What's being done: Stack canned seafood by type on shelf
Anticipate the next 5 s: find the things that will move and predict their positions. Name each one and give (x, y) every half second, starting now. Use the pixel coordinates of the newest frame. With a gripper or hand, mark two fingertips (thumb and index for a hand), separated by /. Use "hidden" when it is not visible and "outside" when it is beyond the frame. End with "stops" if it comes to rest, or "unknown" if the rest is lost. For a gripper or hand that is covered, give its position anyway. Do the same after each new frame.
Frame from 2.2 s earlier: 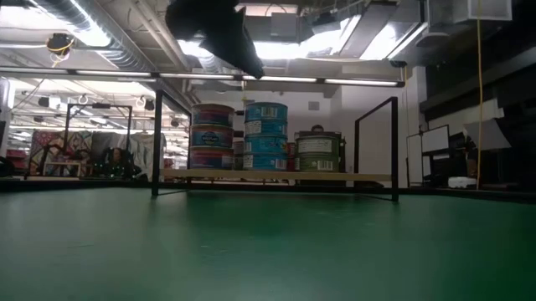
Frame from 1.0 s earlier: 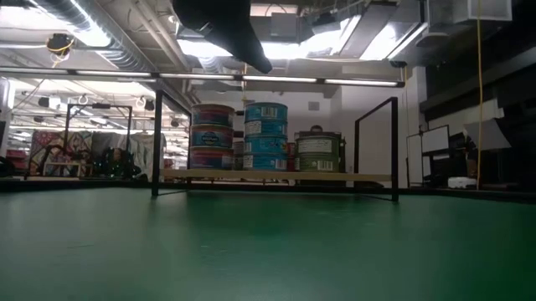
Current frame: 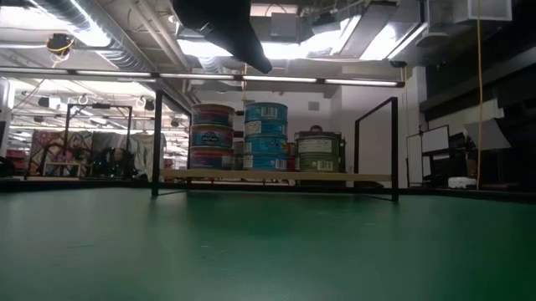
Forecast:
robot's left gripper: (265, 65)/(269, 70) (265, 64)/(269, 69) (299, 41)/(306, 37) (312, 95)/(315, 104) (320, 94)/(326, 102) (322, 92)/(327, 101) (322, 92)/(327, 101) (322, 92)/(327, 101) (322, 92)/(328, 100) (332, 81)/(340, 87) (359, 46)/(365, 47)

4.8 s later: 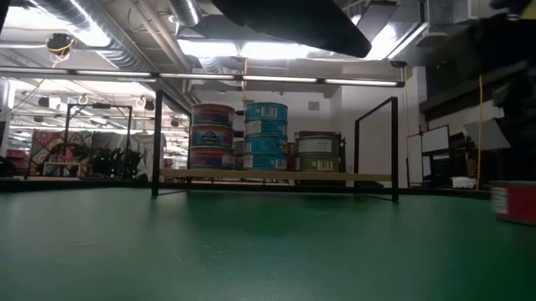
red seafood can: (529, 203) (473, 201) (425, 189) (391, 181) (357, 174) (345, 169) (349, 168) (354, 165) (367, 142) (384, 63) (344, 54)
robot's left gripper: (359, 48)/(366, 47) (360, 46)/(358, 47) (356, 27)/(340, 33) (344, 43)/(323, 54) (314, 101)/(294, 123) (316, 108)/(302, 129) (334, 147)/(326, 180) (329, 152)/(323, 177) (342, 134)/(339, 154) (369, 49)/(371, 68) (337, 42)/(337, 58)
robot's right gripper: outside (497, 181)/(497, 181) (441, 161)/(441, 161) (378, 134)/(378, 134) (346, 132)/(346, 132) (340, 118)/(340, 118) (340, 118)/(340, 118) (346, 113)/(346, 114) (378, 76)/(375, 104) (401, 10)/(396, 28) outside

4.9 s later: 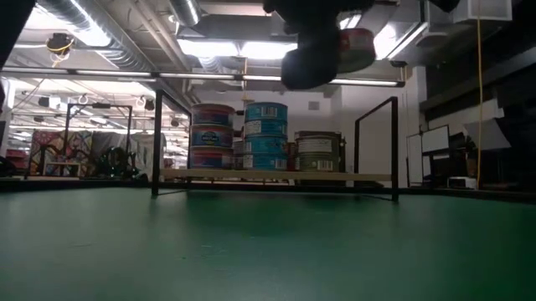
red seafood can: (348, 51) (324, 64) (325, 78) (324, 90) (317, 100) (310, 112) (306, 119) (301, 125) stops
robot's left gripper: (342, 41)/(342, 58) (321, 55)/(324, 68) (321, 54)/(325, 65) (320, 74)/(322, 86) (318, 85)/(321, 96) (311, 103)/(314, 114) (307, 114)/(309, 125) (301, 121)/(303, 132) stops
robot's right gripper: outside outside outside outside outside outside outside outside outside outside (367, 28)/(370, 34)

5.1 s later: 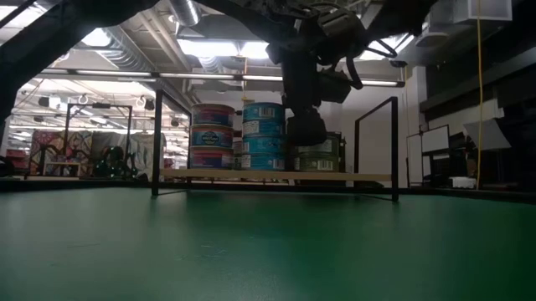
robot's left gripper: (302, 120)/(304, 133) (304, 120)/(306, 132) (306, 119)/(308, 132) (306, 119)/(308, 132) (306, 119)/(308, 131) (307, 118)/(307, 131) (307, 118)/(307, 131) (310, 123)/(312, 136) (312, 122)/(312, 139) (315, 116)/(318, 136) (312, 111)/(316, 131)
robot's right gripper: (364, 35)/(366, 40) (344, 81)/(346, 85) (332, 122)/(332, 125) (324, 126)/(324, 129) (322, 139)/(322, 142) (320, 138)/(320, 142) (320, 138)/(320, 141) (320, 137)/(319, 141) stops

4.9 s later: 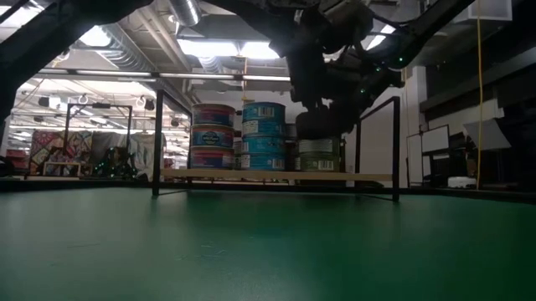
robot's left gripper: (313, 111)/(317, 131) (304, 114)/(308, 132) (301, 117)/(305, 135) (312, 110)/(315, 129) (327, 67)/(333, 86) (292, 27)/(295, 34) outside (175, 38)/(175, 38) (179, 79)/(179, 78) (152, 77)/(151, 76) (140, 79)/(139, 78)
robot's right gripper: (317, 137)/(317, 140) (314, 135)/(315, 138) (315, 137)/(316, 139) (314, 136)/(316, 139) (319, 117)/(321, 119) (334, 84)/(334, 87) (388, 12)/(385, 19) outside (385, 36)/(379, 45) (397, 66)/(392, 74) (402, 100)/(397, 106)

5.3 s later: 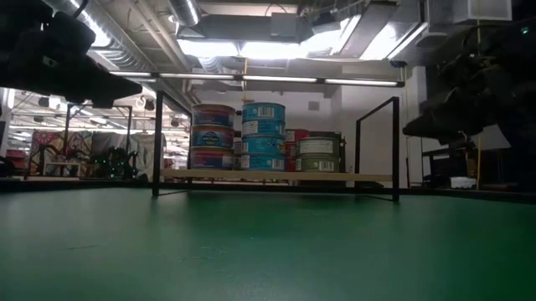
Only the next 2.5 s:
person's hand: outside (434, 129)/(428, 135) (349, 135)/(343, 140) outside (125, 135)/(120, 140) outside
robot's right gripper: (409, 130)/(404, 135) (410, 99)/(405, 103) (416, 91)/(411, 95) (414, 93)/(410, 98) stops

